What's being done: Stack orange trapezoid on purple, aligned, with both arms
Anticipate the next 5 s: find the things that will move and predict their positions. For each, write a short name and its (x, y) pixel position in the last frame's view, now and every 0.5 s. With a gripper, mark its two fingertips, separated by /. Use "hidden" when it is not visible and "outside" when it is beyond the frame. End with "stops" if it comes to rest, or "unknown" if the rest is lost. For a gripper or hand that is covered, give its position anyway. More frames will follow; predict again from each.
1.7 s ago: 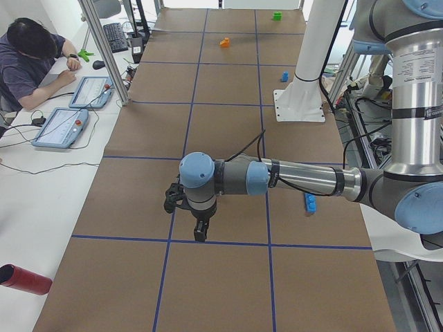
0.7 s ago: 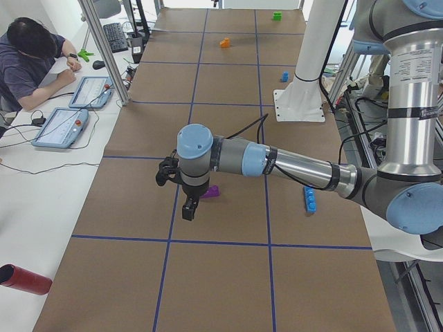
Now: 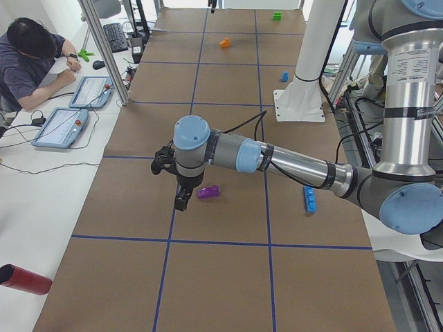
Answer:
purple trapezoid block: (208, 192) (208, 192) (208, 191) (208, 191) (208, 190) (207, 166) (207, 131) (207, 102) (211, 101) (215, 101) (215, 101)
robot's left gripper: (189, 205)/(198, 184) (203, 205)/(205, 184) (209, 202)/(209, 184) (213, 198)/(213, 182) (214, 194)/(214, 188) (208, 167)/(208, 161) (210, 122)/(212, 117) (213, 104)/(214, 100) (219, 103)/(220, 99) stops

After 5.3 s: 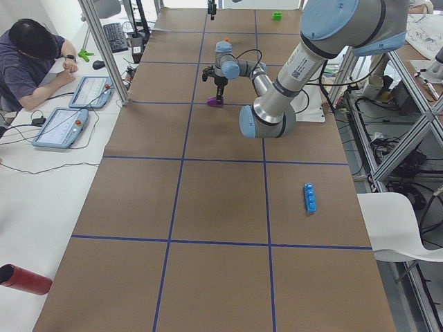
robot's left gripper: (219, 104)/(220, 101) (219, 106)/(220, 100) (214, 104)/(217, 95) (206, 122)/(214, 110) (192, 155)/(204, 141) (191, 163)/(203, 148) stops
robot's right gripper: (213, 23)/(210, 17) (213, 23)/(210, 17) (214, 23)/(212, 17) (219, 25)/(218, 19) (223, 31)/(222, 25) (226, 40)/(224, 34) (224, 44)/(223, 38) (225, 46)/(224, 41) (226, 48)/(225, 43) (226, 47)/(225, 45) (222, 47)/(221, 45)

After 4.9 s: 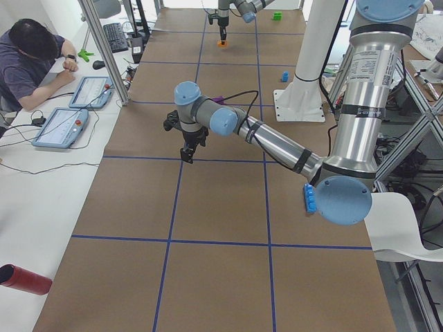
orange trapezoid block: (222, 43) (220, 54) (218, 66) (216, 77) (217, 89) (216, 91) (216, 93) stops
robot's right gripper: (224, 47)/(223, 45) (215, 51)/(214, 49) (213, 63)/(212, 60) (218, 83)/(217, 80) (218, 93)/(218, 90) (217, 95)/(217, 91) (218, 96)/(218, 93) stops

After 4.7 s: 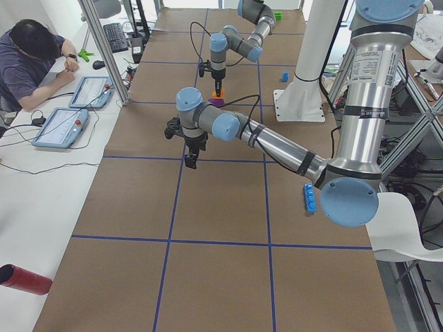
robot's left gripper: (194, 168)/(203, 151) (194, 168)/(203, 152) (194, 169)/(203, 152) (194, 169)/(203, 152) (194, 169)/(203, 152) (194, 169)/(203, 152) (194, 168)/(203, 151) (194, 170)/(203, 153) (197, 187)/(204, 169) (186, 210)/(195, 190) (183, 235)/(194, 212)
robot's right gripper: (220, 98)/(220, 94) (220, 99)/(220, 95) (221, 100)/(221, 96) (222, 100)/(222, 97) (223, 101)/(222, 97) (223, 103)/(223, 96) (219, 101)/(219, 90) (205, 84)/(207, 75) (199, 58)/(199, 49) (201, 33)/(198, 26) (211, 16)/(207, 10)

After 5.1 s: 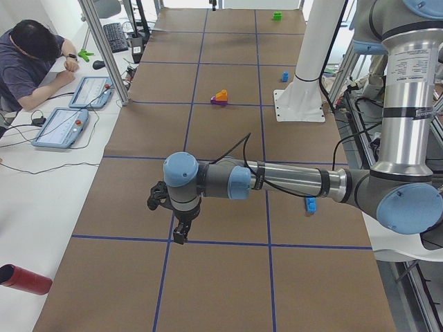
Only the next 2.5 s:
robot's right gripper: (214, 14)/(211, 7) (223, 11)/(220, 4) stops

